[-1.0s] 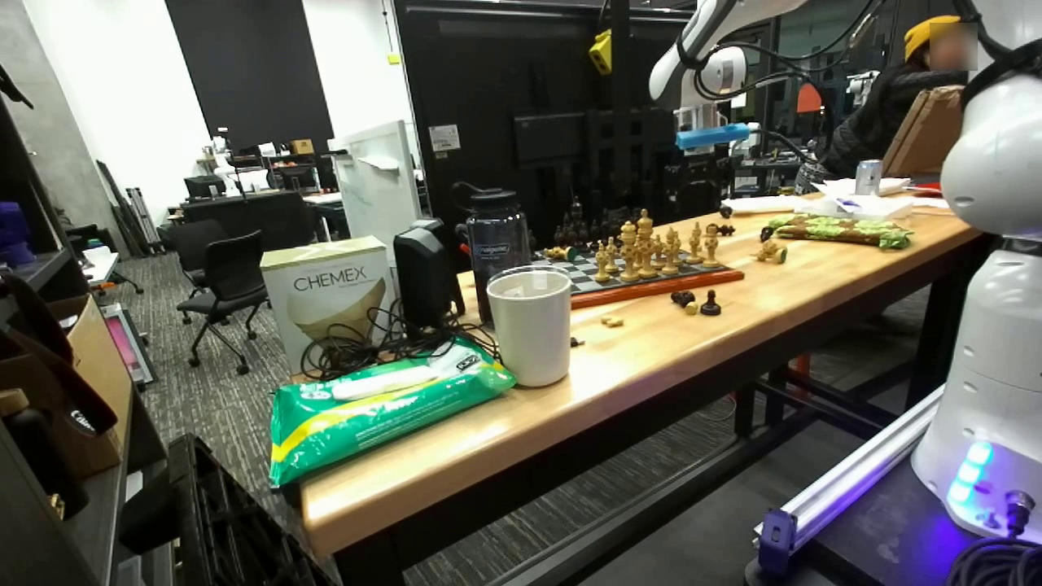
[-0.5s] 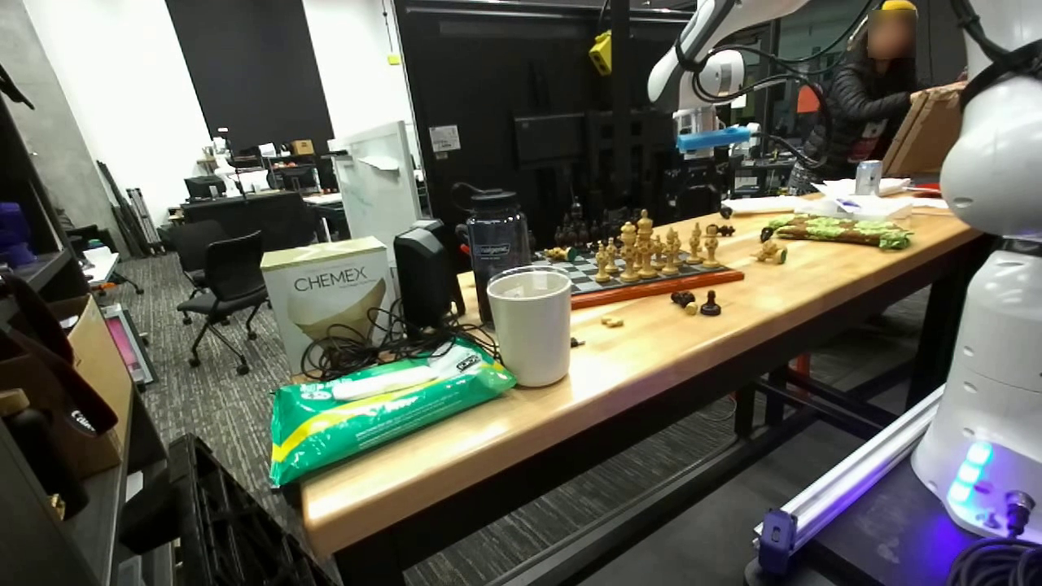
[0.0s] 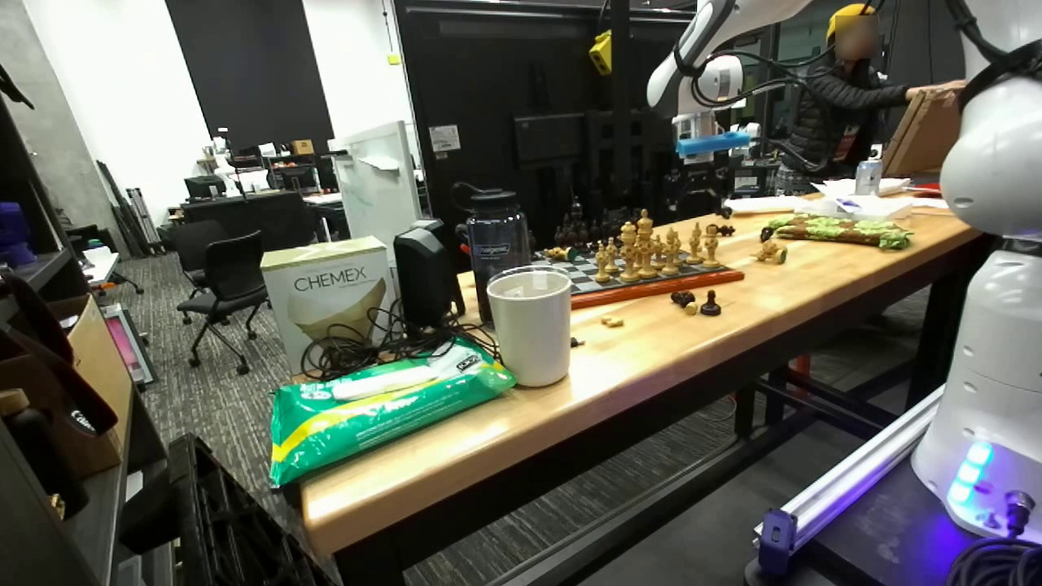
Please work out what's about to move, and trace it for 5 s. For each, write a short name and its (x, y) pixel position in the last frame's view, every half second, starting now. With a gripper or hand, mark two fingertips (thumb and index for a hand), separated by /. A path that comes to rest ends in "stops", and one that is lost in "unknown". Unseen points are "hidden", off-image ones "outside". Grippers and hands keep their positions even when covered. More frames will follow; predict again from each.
light wooden chess pawn: (697, 234) (697, 234) (697, 234) (697, 233) (695, 228) (688, 217) (680, 204) (661, 187) (654, 186) (654, 186) (639, 190)
brown cardboard box: (928, 135) (907, 131) (879, 131) (860, 132) (857, 132) (858, 133) (864, 133) (902, 131) (933, 133) stops
hand on the left: (948, 90)/(964, 83) (914, 82)/(926, 78) (874, 83)/(884, 80) (846, 86)/(858, 83) (843, 86)/(855, 83) (846, 85)/(858, 83) (852, 84)/(864, 82) (908, 81)/(920, 79) (960, 87)/(978, 80) (952, 87)/(969, 77) (889, 160)/(903, 161)
hand on the right: outside (939, 77)/(949, 75) (902, 79)/(911, 76) (877, 80)/(887, 78) (873, 80)/(883, 78) (876, 80)/(885, 77) (882, 79)/(891, 77) (922, 77)/(933, 73) outside outside (961, 75)/(952, 83)
gripper: (717, 215)/(679, 220) (717, 218)/(680, 224) (717, 222)/(680, 228) (712, 232)/(689, 236) (704, 235)/(694, 237) (700, 227)/(691, 229) (688, 198)/(678, 201) (667, 179)/(658, 182) (663, 179)/(654, 182) (663, 180)/(654, 183) (648, 184)/(639, 187)

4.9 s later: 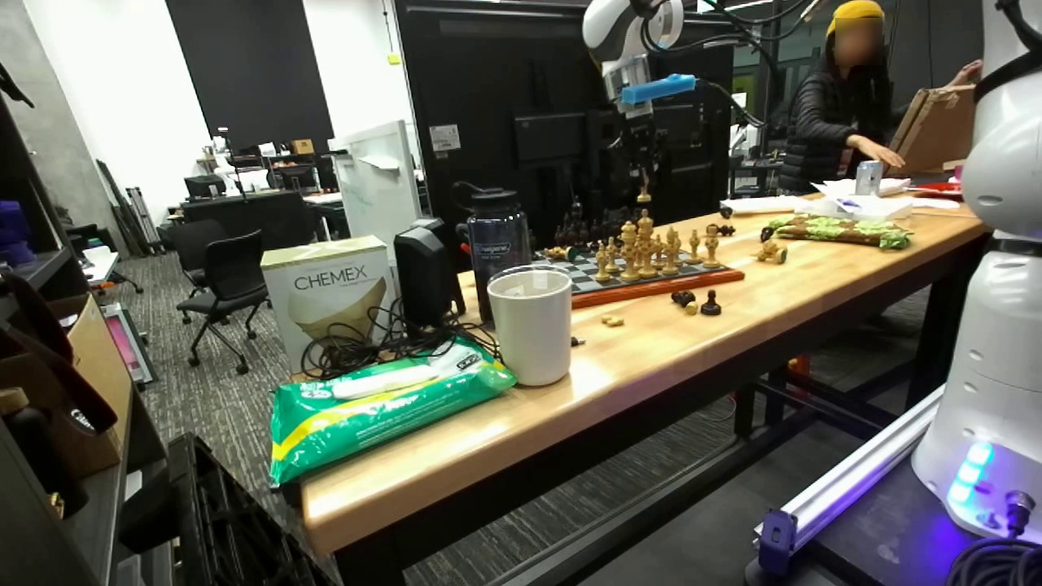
light wooden chess pawn: (643, 189) (616, 195) (599, 210) (583, 225) (571, 239) (566, 247) stops
hand on the left: (889, 161)/(904, 163) (890, 152)/(901, 152) (899, 129)/(908, 126) (908, 106)/(917, 100) (920, 111)/(930, 110) (926, 112)/(938, 113) (930, 110)/(941, 111) (932, 109)/(944, 111) (931, 110)/(943, 112) (927, 113)/(938, 116) (920, 120)/(930, 122)
hand on the right: (961, 75)/(952, 83) outside outside outside outside outside outside outside outside (904, 163)/(918, 161) outside
gripper: (652, 184)/(643, 187) (623, 189)/(615, 192) (600, 203)/(592, 205) (590, 219)/(582, 222) (579, 233)/(572, 236) (575, 243)/(568, 246) (573, 250)/(566, 253) (571, 255)/(564, 258) (569, 262)/(562, 265) (572, 261)/(562, 266) (578, 251)/(554, 262)

